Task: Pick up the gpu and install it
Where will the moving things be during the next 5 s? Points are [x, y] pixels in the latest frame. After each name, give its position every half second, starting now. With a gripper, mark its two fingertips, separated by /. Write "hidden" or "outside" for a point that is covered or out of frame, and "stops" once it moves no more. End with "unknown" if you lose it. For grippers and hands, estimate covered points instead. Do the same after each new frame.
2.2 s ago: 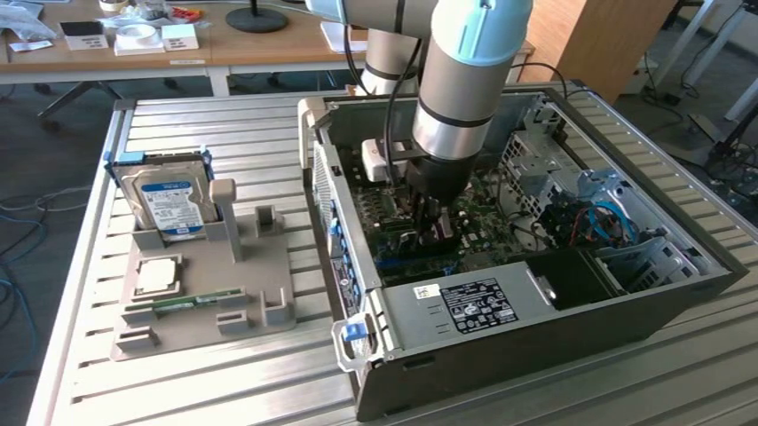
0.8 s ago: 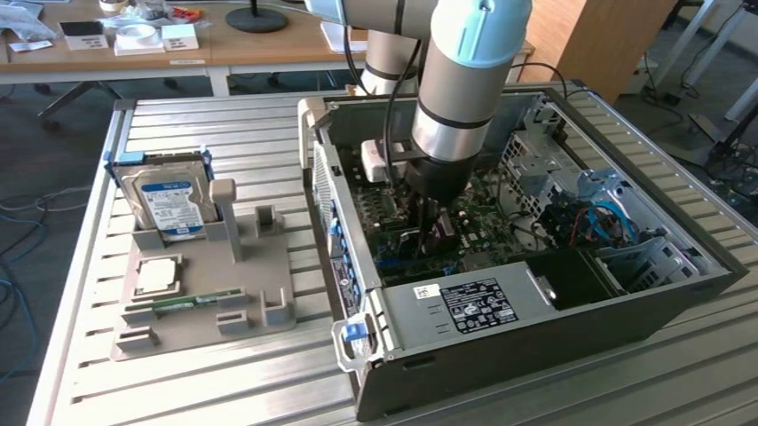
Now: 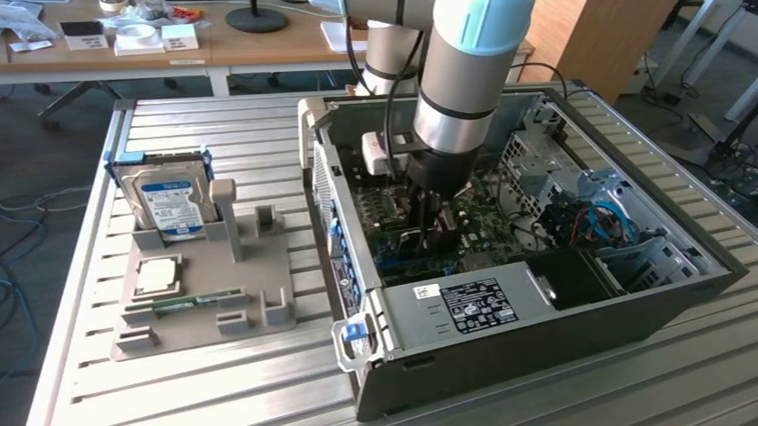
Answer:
gripper: [414, 223]/[423, 251] [415, 218]/[425, 245] [416, 214]/[426, 242] [417, 212]/[427, 239] [417, 211]/[427, 239] [417, 208]/[428, 235] [419, 201]/[430, 229] [420, 197]/[431, 225] stops

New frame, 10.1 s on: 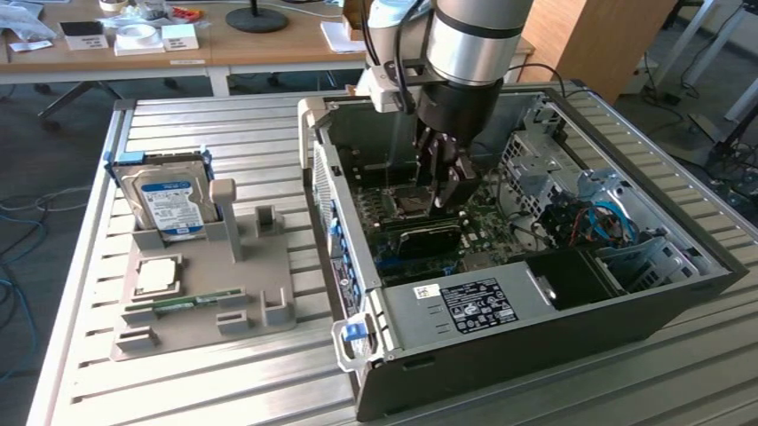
gripper: [422, 186]/[433, 214] [422, 186]/[433, 214] [423, 190]/[432, 212] [425, 198]/[428, 205] [427, 201]/[427, 201] [427, 201]/[427, 201] [426, 200]/[426, 200] [424, 203]/[424, 204] [423, 208]/[423, 208] stops

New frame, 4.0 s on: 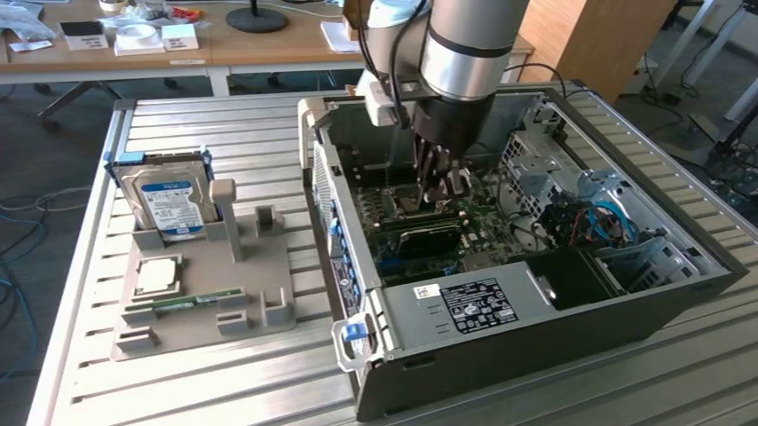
gripper: [423, 208]/[423, 208] [422, 211]/[422, 211] [422, 212]/[422, 212] [421, 214]/[421, 215] [421, 215]/[421, 215] [420, 214]/[420, 214] [419, 216]/[420, 217] [419, 219]/[419, 220] stops

